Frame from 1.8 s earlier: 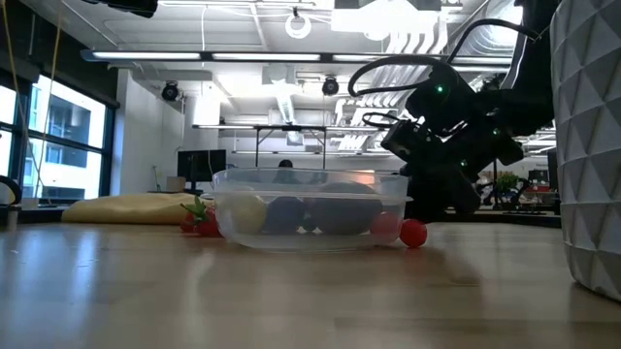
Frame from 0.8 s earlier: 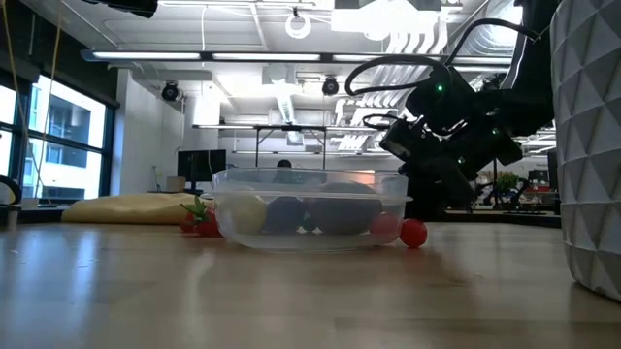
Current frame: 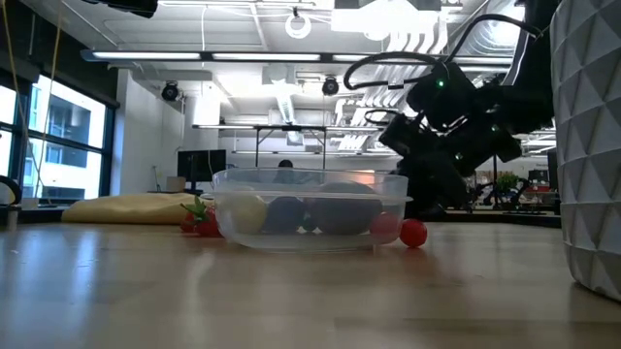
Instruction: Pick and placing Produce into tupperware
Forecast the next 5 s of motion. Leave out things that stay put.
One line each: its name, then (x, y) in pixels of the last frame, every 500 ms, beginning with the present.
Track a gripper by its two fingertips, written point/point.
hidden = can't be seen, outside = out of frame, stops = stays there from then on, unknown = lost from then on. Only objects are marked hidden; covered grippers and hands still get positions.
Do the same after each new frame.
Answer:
dark purple grape: (411, 211) (353, 141) (330, 125) (314, 133) (304, 157) (303, 194) (310, 222) stops
robot's right gripper: (362, 225)/(360, 224) (352, 147)/(351, 150) (342, 103)/(340, 108) (302, 162)/(300, 165) (301, 176)/(299, 178) (301, 176)/(299, 179) (300, 163)/(297, 168) (330, 101)/(329, 111) (422, 145)/(413, 152) (455, 186)/(436, 185) (435, 215)/(408, 212)

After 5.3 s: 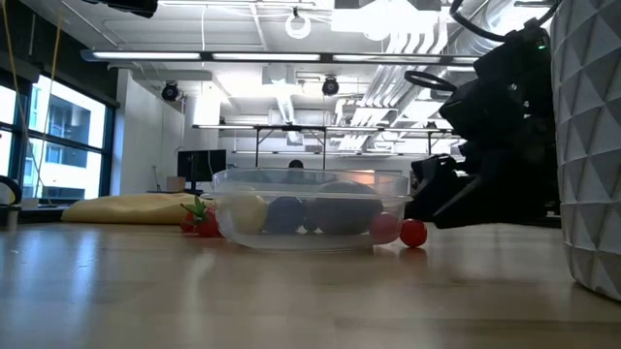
red cherry tomato: (413, 233) (413, 233) (413, 233) (413, 233) (418, 229) (419, 198) (390, 128) (337, 109) (297, 164) (296, 176) (296, 179)
robot's right gripper: (431, 230)/(399, 225) (430, 245)/(399, 237) (422, 247)/(397, 239) (417, 245)/(401, 241) (416, 246)/(402, 242) (431, 220)/(418, 216) (387, 120)/(384, 124) (330, 111)/(328, 116) (301, 169)/(298, 171) (302, 183)/(299, 184) (298, 184)/(296, 186)

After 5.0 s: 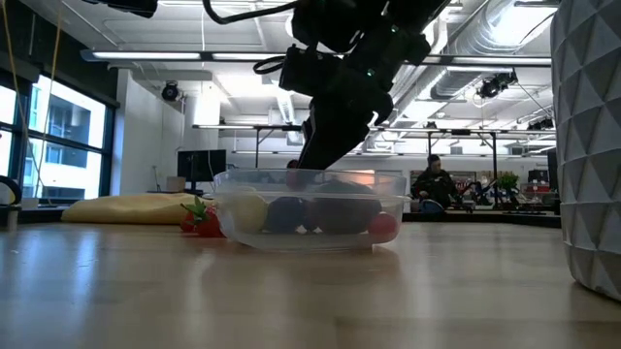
dark purple grape: (310, 223) (310, 223) (310, 223) (310, 223) (310, 223) (316, 223) (326, 224) hidden hidden hidden hidden
red cherry tomato: (296, 179) (284, 191) (280, 192) (280, 192) (280, 192) (287, 192) (309, 190) (333, 188) stops
clear plastic container: (310, 208) (310, 208) (310, 208) (310, 208) (310, 208) (316, 208) (331, 209) (347, 209) stops
robot's right gripper: (298, 184)/(296, 186) (298, 183)/(295, 185) (336, 164)/(329, 169) (363, 176)/(359, 178) (379, 180)/(379, 180) (388, 185)/(387, 185) (403, 176)/(403, 177) (425, 170)/(424, 170) (365, 126)/(365, 127) outside outside

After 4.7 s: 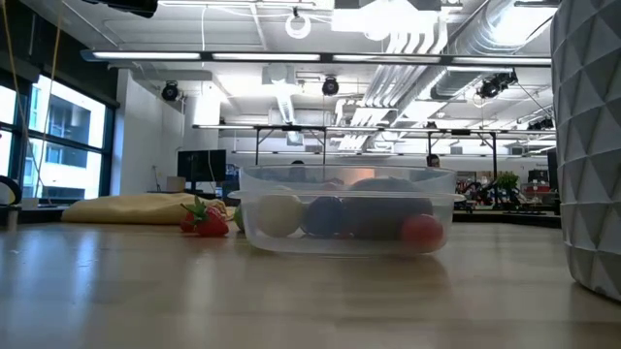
robot's left gripper: (153, 8)/(147, 6) (153, 8)/(147, 6) (153, 8)/(147, 6) (153, 8)/(147, 6) (153, 8)/(147, 6) (154, 7)/(147, 5) outside outside (209, 54)/(206, 50) (223, 140)/(222, 138) (200, 162)/(198, 160)
robot's right gripper: outside (486, 5)/(486, 5) (511, 15)/(511, 15) (514, 23)/(514, 23) stops

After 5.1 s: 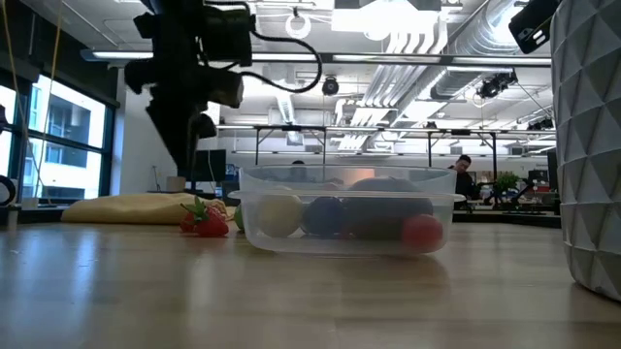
red strawberry: (193, 220) (193, 220) (193, 220) (193, 220) (195, 220) (197, 220) (217, 196) (283, 84) (321, 52) (323, 106) (315, 157)
robot's left gripper: (188, 170)/(184, 168) (176, 205)/(163, 202) (195, 213)/(184, 211) (199, 229)/(185, 228) (205, 229)/(195, 230) (205, 229)/(199, 230) (218, 219)/(213, 219) (288, 118)/(284, 114) (328, 21)/(316, 11) (329, 135)/(309, 131) (322, 187)/(299, 187)

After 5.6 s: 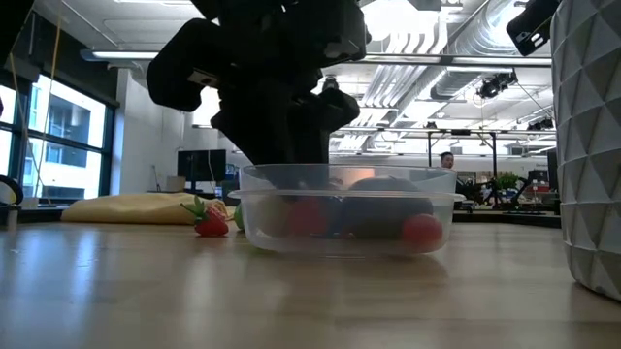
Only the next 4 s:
red strawberry: (305, 217) (283, 221) (272, 223) stops
robot's left gripper: (321, 197)/(294, 198) (321, 171)/(295, 169) (286, 82)/(271, 78) (240, 32)/(233, 27) (214, 134)/(208, 127) (211, 183)/(199, 179) (213, 207)/(197, 204) (220, 217)/(205, 215) (221, 212)/(203, 217)

